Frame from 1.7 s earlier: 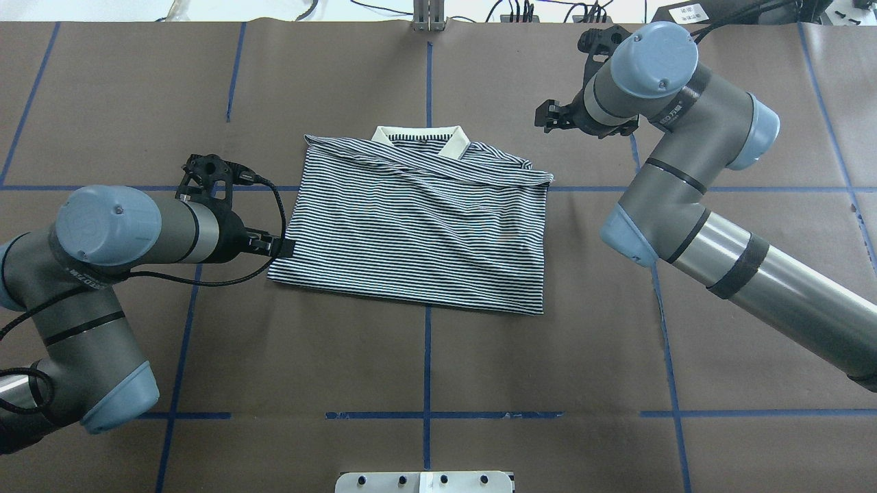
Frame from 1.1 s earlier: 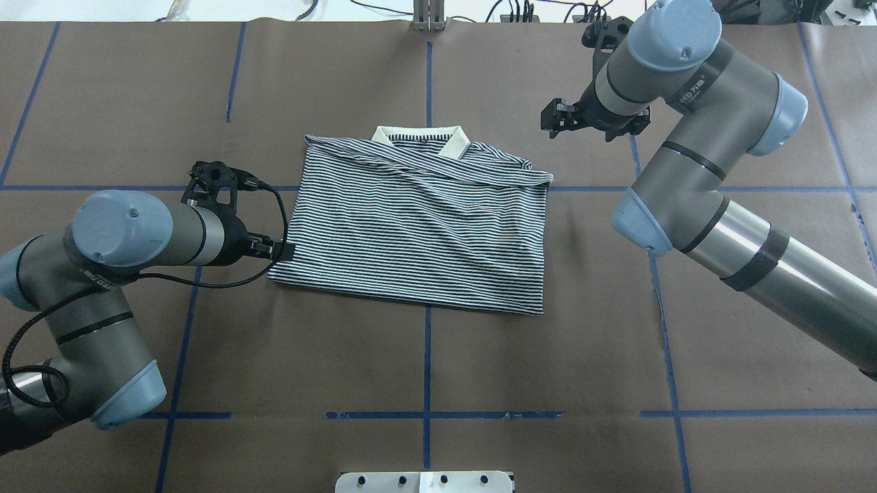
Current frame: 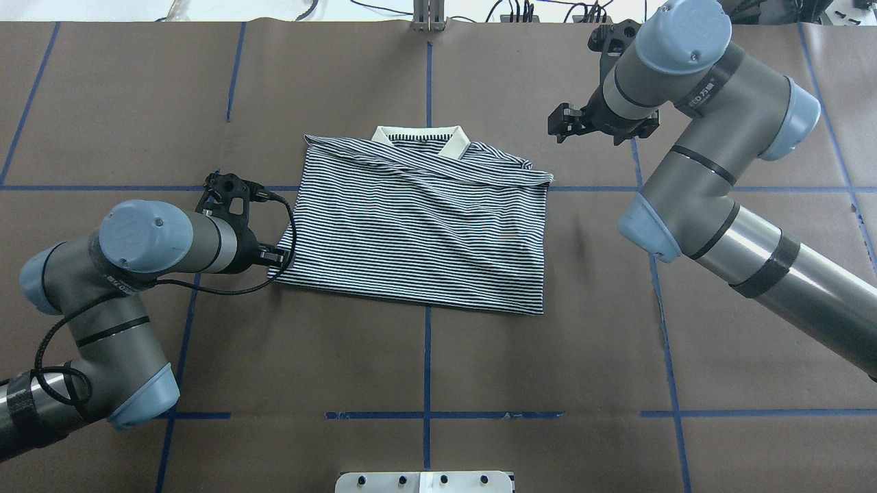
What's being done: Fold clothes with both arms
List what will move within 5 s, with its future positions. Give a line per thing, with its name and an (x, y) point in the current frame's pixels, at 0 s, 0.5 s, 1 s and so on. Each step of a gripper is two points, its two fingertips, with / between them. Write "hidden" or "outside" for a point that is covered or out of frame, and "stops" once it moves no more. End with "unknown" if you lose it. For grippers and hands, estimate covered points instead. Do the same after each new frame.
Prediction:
striped shirt with white collar: (418, 222) (418, 222) (418, 222) (418, 222) (412, 220) (396, 214) (363, 198) (337, 173) (332, 167) stops
robot's left gripper: (254, 249)/(288, 257) (259, 252)/(291, 260) (264, 257)/(291, 264) (272, 267)/(294, 273) (281, 269)/(283, 269) (244, 211)/(245, 211) (222, 130)/(223, 130) (227, 74)/(228, 75) (177, 36)/(209, 54) (156, 34)/(200, 60) (155, 34)/(199, 59)
robot's right gripper: (560, 138)/(612, 140) (563, 140)/(614, 142) (565, 141)/(616, 142) (566, 141)/(618, 142) (568, 141)/(620, 143) (568, 130)/(620, 131) (556, 112)/(607, 119) (558, 116)/(608, 121) (533, 128)/(583, 133) (453, 129)/(498, 143) (419, 130)/(455, 145)

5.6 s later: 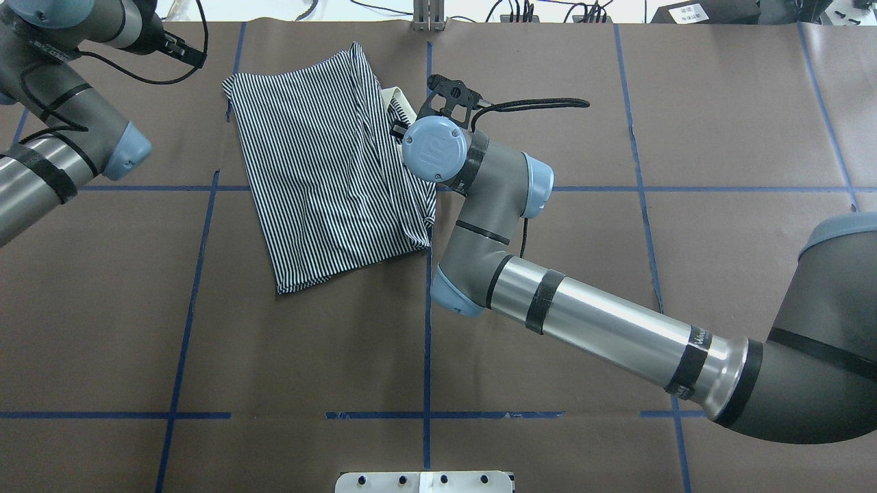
striped shirt with white collar: (332, 167) (332, 167) (332, 167) (333, 168) (363, 176) (411, 192) (430, 200) stops
robot's left gripper: (156, 33)/(200, 58) (154, 35)/(199, 60) (151, 36)/(196, 61) (149, 37)/(194, 62) (157, 38)/(201, 64) (167, 46)/(210, 71) (178, 55)/(220, 80) (178, 58)/(220, 82) (182, 62)/(223, 86) stops
robot's right gripper: (416, 136)/(447, 150) (416, 144)/(444, 156) (421, 148)/(439, 156) (428, 147)/(430, 148) (476, 171)/(478, 172) (521, 205)/(524, 206) (521, 209)/(550, 215) (482, 261)/(534, 259) (464, 281)/(499, 272) (469, 284)/(486, 277) (477, 284)/(483, 281)

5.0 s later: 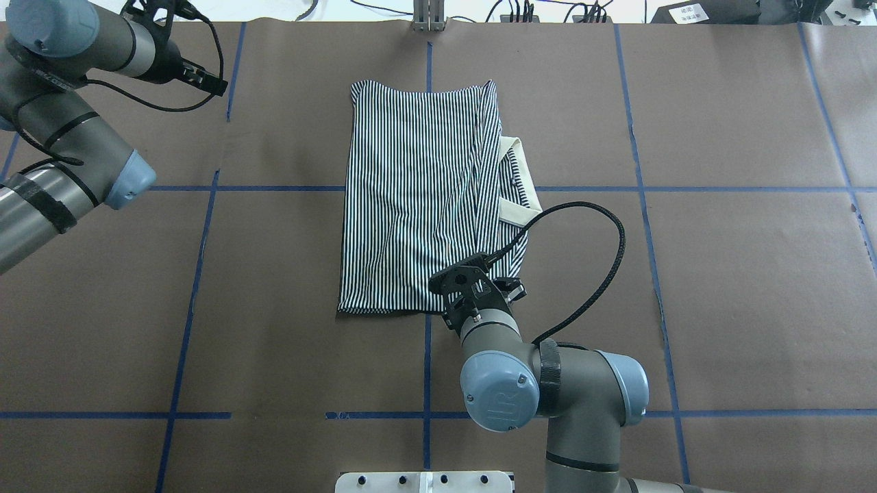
robot's left gripper: (182, 64)/(224, 87) (183, 66)/(225, 88) (188, 71)/(230, 93) (189, 71)/(230, 94) (190, 72)/(231, 94) (193, 74)/(234, 97) (197, 78)/(238, 99) (210, 84)/(251, 103) (261, 142)/(303, 149) (324, 232)/(353, 224) (340, 271)/(361, 261)
robot's right gripper: (477, 284)/(483, 281) (474, 298)/(483, 294) (474, 309)/(490, 301) (481, 308)/(494, 301) (495, 289)/(497, 288) (528, 299)/(529, 299) (528, 311)/(531, 311) (499, 286)/(536, 282) (523, 244)/(574, 244) (547, 220)/(595, 227) (549, 217)/(597, 226)

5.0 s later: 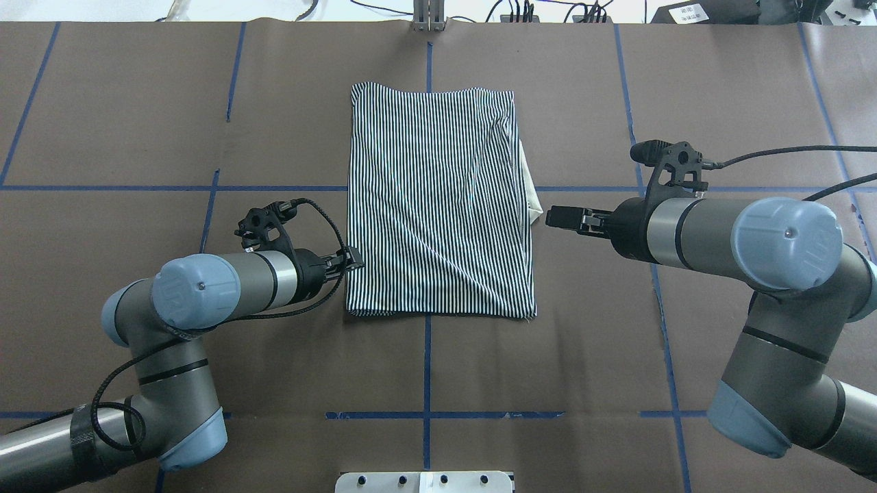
robot's left gripper: (340, 271)/(361, 261) (345, 288)/(367, 278) (349, 298)/(372, 288) (361, 294)/(367, 292) stops
robot's right gripper: (549, 217)/(597, 226) (550, 217)/(598, 227) (551, 218)/(599, 227) (553, 217)/(601, 227) (517, 226)/(564, 248) (487, 251)/(526, 278) (488, 271)/(522, 295) (491, 278)/(523, 300) (486, 280)/(516, 301) stops

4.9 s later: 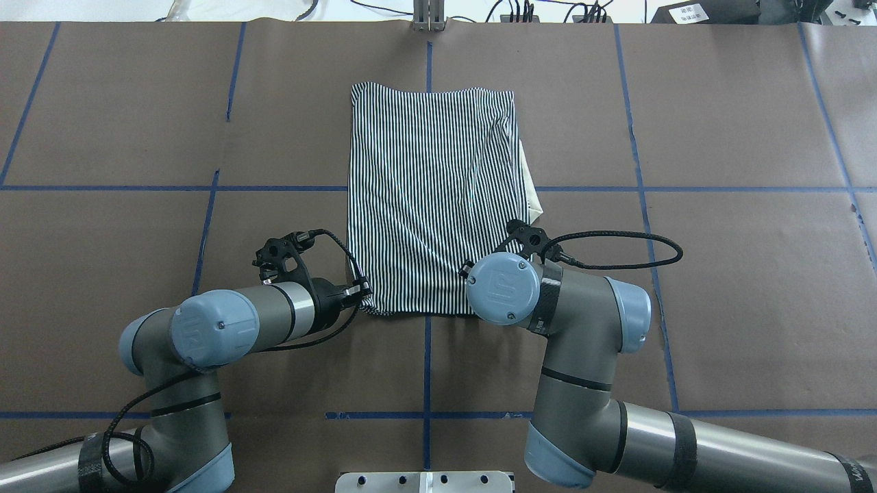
striped shirt with white collar: (438, 203) (438, 203) (438, 203) (430, 222) (421, 257) (421, 260) (422, 243) (422, 235) stops
robot's left gripper: (366, 292)/(367, 291) (366, 292)/(367, 292) (366, 292)/(367, 292) (356, 299)/(357, 299) (327, 324)/(328, 323) (338, 296)/(339, 295) (328, 221)/(329, 221) (327, 182)/(328, 182) (324, 184)/(325, 184) (322, 186)/(332, 185) (293, 173)/(334, 177)
robot's right gripper: (487, 284)/(513, 302) (489, 285)/(507, 297) (498, 290)/(499, 291) (497, 290)/(498, 291) (508, 329)/(509, 330) (507, 280)/(508, 281) (485, 218)/(486, 219) (481, 200)/(483, 201) (479, 198)/(480, 199) (472, 192)/(474, 194) (445, 165)/(484, 184)

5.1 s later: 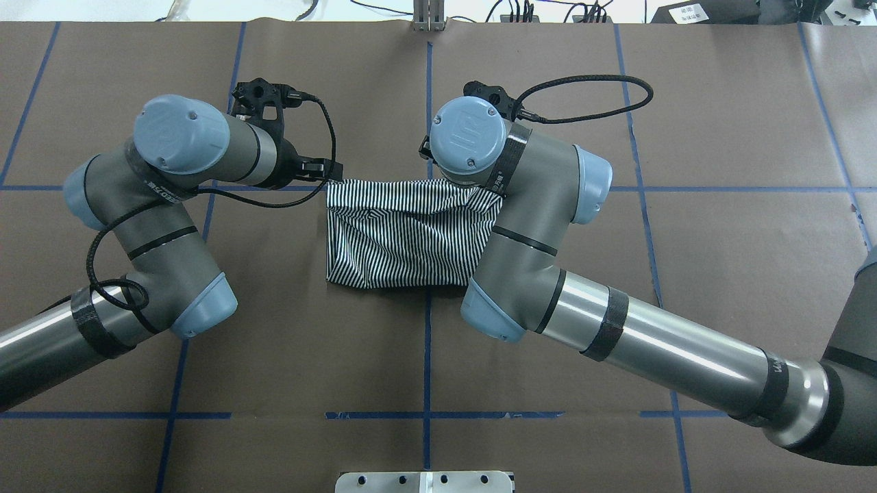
robot's left gripper: (286, 171)/(333, 176) (286, 172)/(334, 176) (285, 173)/(334, 177) (284, 173)/(333, 177) (289, 181)/(337, 183) (316, 228)/(364, 230) (297, 243)/(344, 248) (276, 238)/(324, 250) (232, 202)/(282, 220) (82, 120)/(136, 155) outside
robot's right gripper: (442, 168)/(487, 188) (460, 215)/(510, 229) (466, 242)/(515, 254) (465, 243)/(512, 255) (463, 233)/(512, 244) (478, 213)/(533, 222) (484, 212)/(539, 221) (489, 212)/(544, 221) (540, 185)/(596, 188) (751, 164)/(809, 149) outside

